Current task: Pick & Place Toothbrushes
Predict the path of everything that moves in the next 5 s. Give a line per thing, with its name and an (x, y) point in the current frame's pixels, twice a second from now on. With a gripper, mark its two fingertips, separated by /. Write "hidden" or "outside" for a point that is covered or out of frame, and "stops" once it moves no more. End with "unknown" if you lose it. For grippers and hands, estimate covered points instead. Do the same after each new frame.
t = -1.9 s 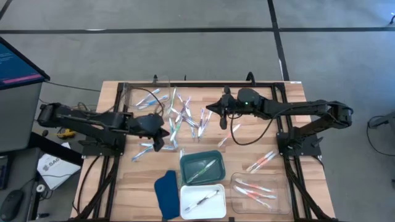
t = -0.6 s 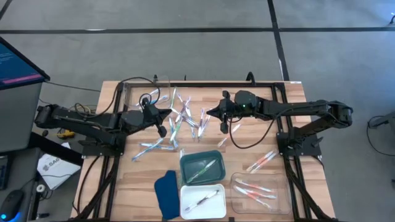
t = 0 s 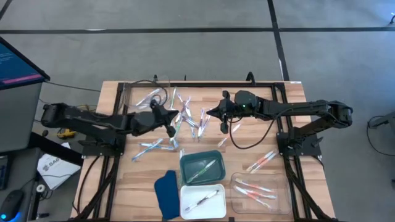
robot's left gripper: (179, 111)/(179, 111) (183, 119)/(183, 119) (183, 116)/(183, 116) (183, 115)/(183, 116) (184, 114)/(184, 115) (184, 118)/(184, 118) (170, 112)/(170, 112) (166, 117)/(166, 118) (167, 119)/(167, 120) stops
robot's right gripper: (207, 113)/(207, 113) (207, 114)/(207, 113) (208, 114)/(208, 114) (208, 115)/(208, 115) (207, 113)/(207, 113) (197, 113)/(197, 113) (191, 125)/(192, 121) (182, 123)/(183, 117) (184, 118)/(185, 114) (185, 119)/(187, 115) (186, 118)/(189, 115)

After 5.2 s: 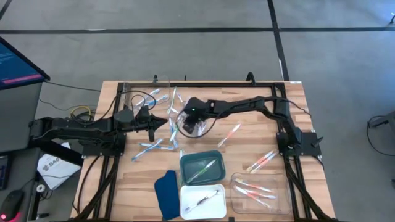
grey and white toothbrush: (185, 118) (185, 118) (187, 116) (188, 115) (188, 115) (189, 115) (189, 116) (190, 117) (190, 113) (199, 118) (198, 152)
robot's right gripper: (185, 122)/(187, 118) (185, 123)/(187, 119) (186, 122)/(188, 119) (186, 124)/(187, 121) (195, 119)/(197, 116) (195, 123)/(197, 120) (195, 122)/(197, 119) (196, 121)/(197, 120) (198, 117)/(198, 117) (202, 116)/(202, 116) (205, 148)/(205, 148)

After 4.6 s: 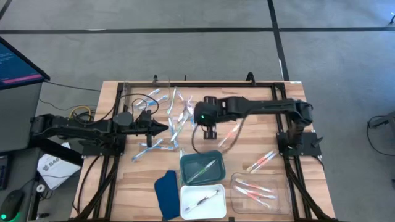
grey and white toothbrush: (202, 119) (198, 160) (193, 200) (195, 204) (197, 198) (199, 194) (200, 198) (203, 201) stops
clear plastic container: (260, 193) (260, 193) (260, 193) (260, 193) (260, 193) (260, 193) (260, 192) (257, 187) (257, 184) (258, 181) (258, 180)
robot's left gripper: (169, 127)/(169, 128) (169, 126)/(169, 126) (169, 133)/(169, 134) (166, 148)/(166, 148) (163, 153)/(163, 153) stops
robot's right gripper: (202, 120)/(202, 120) (205, 156)/(205, 156) (206, 196)/(206, 196) (205, 202)/(205, 202) (206, 203)/(206, 203) (213, 204)/(213, 204) (214, 206)/(214, 206) (214, 207)/(214, 207) (214, 206)/(214, 205) (215, 207)/(216, 203) (220, 192)/(222, 187)

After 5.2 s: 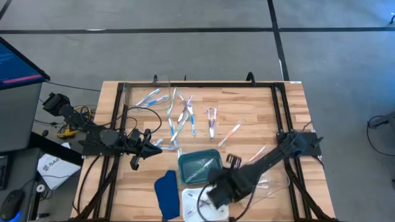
clear plastic container: (258, 180) (258, 180) (258, 180) (259, 183) (262, 189) stops
robot's right gripper: (222, 177)/(223, 175) (228, 144)/(228, 144) (259, 143)/(259, 143) (258, 157)/(258, 157) (256, 167)/(256, 167) (263, 164)/(263, 164) (263, 157)/(263, 157) (256, 159)/(256, 159) (259, 155)/(259, 155) (259, 154)/(259, 154) (262, 158)/(262, 158)

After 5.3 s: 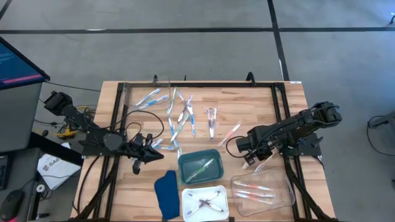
orange toothbrush: (265, 161) (265, 160) (254, 154) (243, 146) (233, 140) stops
orange toothbrush: (254, 157) (253, 157) (247, 151) (238, 144) (230, 139) stops
robot's left gripper: (164, 157)/(164, 157) (163, 158)/(163, 158) (164, 157)/(163, 157) (164, 157)/(164, 157) (164, 157)/(164, 157) (162, 161)/(162, 161) (163, 153)/(163, 153) (166, 133)/(166, 134) (164, 116)/(164, 117) (154, 107)/(154, 107) (143, 134)/(143, 134)
robot's right gripper: (265, 160)/(265, 160) (269, 161)/(269, 161) (263, 160)/(263, 160) (246, 143)/(246, 143) (231, 136)/(231, 136) (226, 138)/(226, 138) (226, 131)/(226, 131) (232, 128)/(232, 128) (241, 137)/(241, 137) (236, 136)/(241, 134) (235, 143)/(243, 139)

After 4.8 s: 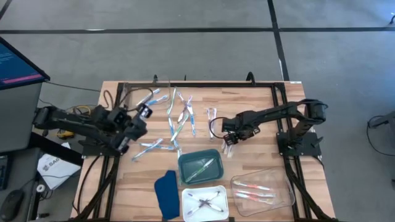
orange toothbrush: (233, 142) (232, 145) (232, 145) (233, 146) (235, 150) (240, 149) (245, 147) (254, 155) (259, 186) hidden hidden
orange toothbrush: (230, 139) (230, 139) (229, 139) (229, 141) (231, 144) (233, 145) (236, 145) stops
robot's left gripper: (147, 130)/(147, 131) (142, 135)/(142, 135) (142, 135)/(142, 136) (142, 135)/(142, 136) (142, 135)/(142, 136) (142, 135)/(142, 136) (143, 136)/(142, 136) (143, 136)/(143, 136) (143, 135)/(142, 136) (140, 136)/(139, 137) (130, 151)/(129, 151)
robot's right gripper: (236, 141)/(244, 138) (230, 137)/(238, 135) (232, 139)/(240, 137) (231, 140)/(239, 138) (233, 144)/(239, 142) (236, 143)/(237, 143) (238, 137)/(239, 136) (240, 143)/(241, 143) (249, 176)/(249, 175) (254, 193)/(254, 192) (254, 196)/(254, 195)

